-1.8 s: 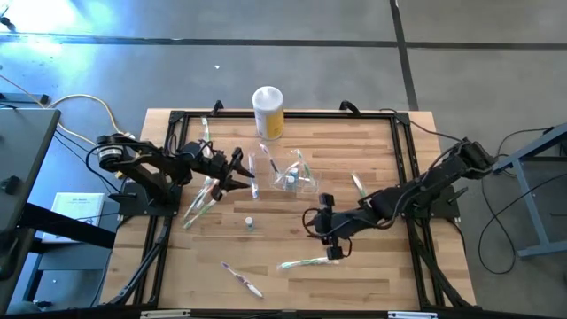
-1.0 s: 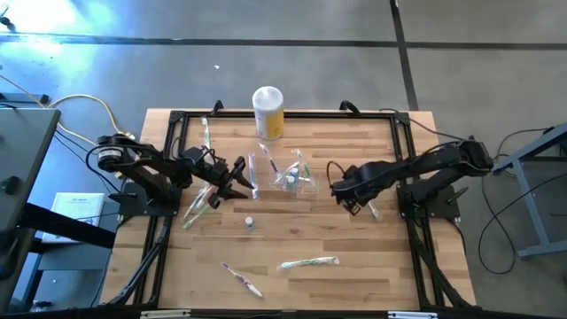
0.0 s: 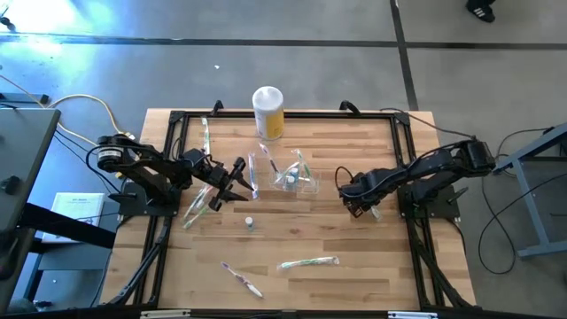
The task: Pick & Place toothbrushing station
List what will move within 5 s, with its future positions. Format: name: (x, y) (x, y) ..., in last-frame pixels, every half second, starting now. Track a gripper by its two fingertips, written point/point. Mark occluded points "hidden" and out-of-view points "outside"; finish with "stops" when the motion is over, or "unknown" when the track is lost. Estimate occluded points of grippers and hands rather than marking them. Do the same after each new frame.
wrapped green toothbrush: (366, 196) (366, 196) (351, 203) (325, 208) (297, 209) (283, 205) (281, 202) (281, 200) stops
robot's left gripper: (254, 192)/(249, 201) (256, 190)/(251, 199) (259, 184)/(255, 193) (266, 190)/(261, 195) (270, 195)/(266, 197) (271, 199)/(267, 200) (276, 207)/(272, 209) (281, 205)/(277, 208) (283, 202)/(280, 206) stops
robot's right gripper: (366, 201)/(372, 197) (367, 200)/(367, 200) (358, 213)/(358, 213) (325, 204)/(326, 203) (303, 209)/(303, 209) (290, 201)/(290, 201) (284, 198)/(284, 198) (284, 195)/(284, 195) (283, 190)/(283, 190) stops

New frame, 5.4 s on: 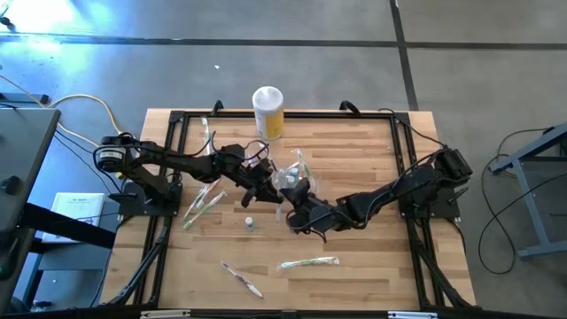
wrapped green toothbrush: (280, 195) (282, 192) (284, 190) (282, 194) (282, 196) (281, 196) (282, 197) (303, 193) (323, 186) (313, 176) (311, 175)
robot's left gripper: (283, 202)/(282, 203) (284, 200)/(283, 201) (288, 194)/(288, 195) (289, 198)/(288, 199) (289, 195)/(289, 197) (289, 194)/(289, 196) (289, 192)/(288, 200) (283, 183)/(282, 195) (261, 172)/(260, 184) (248, 155)/(248, 167) (246, 151)/(246, 162)
robot's right gripper: (282, 191)/(281, 190) (296, 190)/(299, 183) (293, 200)/(296, 193) (282, 206)/(283, 198) (280, 195)/(281, 188) (277, 195)/(278, 190) (278, 196)/(278, 195) (295, 196)/(295, 195) (315, 181)/(316, 181) (308, 167)/(309, 167) (303, 169)/(304, 168)

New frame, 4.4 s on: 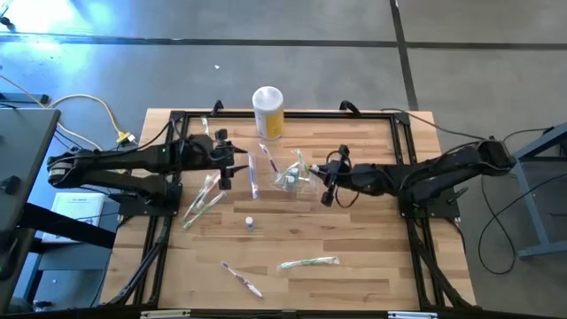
robot's left gripper: (248, 153)/(249, 165) (247, 151)/(247, 162) (245, 153)/(246, 163) (245, 154)/(246, 164) (248, 168)/(247, 179) (248, 199)/(244, 212) (247, 217)/(244, 230) (249, 219)/(249, 232) stops
robot's right gripper: (309, 169)/(309, 168) (304, 168)/(304, 167) (303, 170)/(305, 165) (307, 165)/(313, 155) (318, 185)/(321, 172) (320, 201)/(321, 187) (316, 215)/(316, 202) (313, 219)/(313, 207) stops

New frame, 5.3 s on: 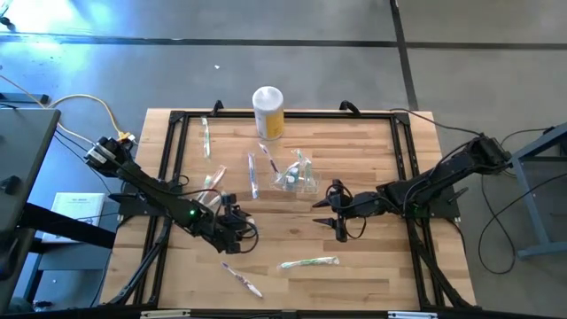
small blue bottle with white cap: (250, 224) (250, 224) (251, 223) (255, 232) (261, 243) (268, 255) (274, 261) (277, 262) stops
robot's left gripper: (252, 216)/(253, 228) (253, 217)/(254, 229) (254, 219)/(254, 224) (257, 226)/(257, 231) (270, 254)/(267, 259) (278, 257)/(274, 261) (272, 257)/(268, 260) (275, 261)/(270, 264) stops
robot's right gripper: (312, 219)/(312, 207) (312, 219)/(312, 207) (312, 219)/(312, 207) (313, 225)/(312, 213) (301, 231)/(299, 218) (301, 240)/(296, 227) (298, 244)/(292, 230) (291, 259)/(283, 246) (287, 259)/(279, 246) (292, 265)/(283, 253) (293, 267)/(285, 254)

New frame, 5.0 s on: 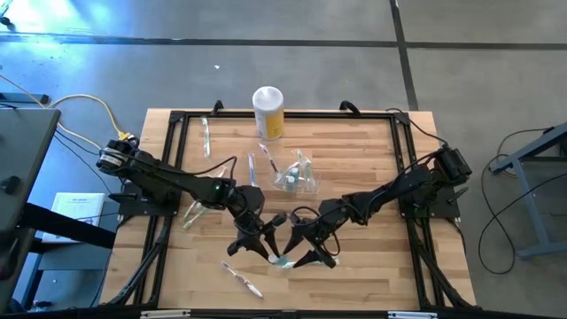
small blue bottle with white cap: (279, 260) (280, 260) (280, 260) (278, 261) (278, 261) (280, 255) (281, 248) (284, 240) (285, 234) (281, 231) (279, 227)
robot's left gripper: (278, 258)/(273, 261) (279, 257)/(274, 260) (278, 258)/(273, 260) (278, 257)/(274, 260) (278, 257)/(273, 260) (280, 255)/(272, 260) (283, 243)/(270, 254) (274, 232)/(263, 246) (282, 220)/(275, 237) (289, 217)/(284, 234) (291, 214)/(286, 231)
robot's right gripper: (293, 267)/(285, 254) (292, 265)/(284, 253) (296, 269)/(286, 257) (286, 271)/(277, 259) (282, 268)/(277, 261) (280, 264)/(278, 261) (279, 258)/(278, 255) (284, 242)/(284, 239) (285, 235)/(285, 232) (277, 230)/(278, 226) (277, 228)/(278, 224)

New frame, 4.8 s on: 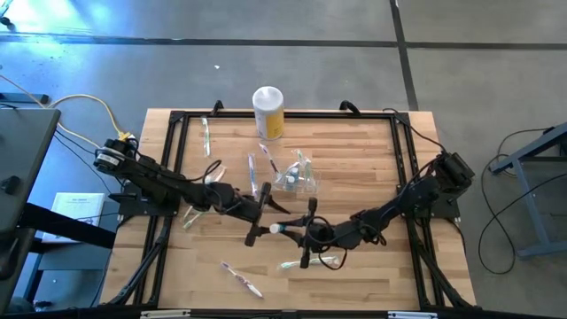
robot's right gripper: (277, 228)/(278, 225) (277, 227)/(277, 223) (277, 225)/(277, 221) (281, 231)/(284, 219) (285, 223)/(288, 209) (277, 220)/(279, 206) (281, 225)/(282, 212) (284, 227)/(284, 215) (282, 224)/(282, 213) (282, 222)/(282, 214) (282, 217)/(283, 211)

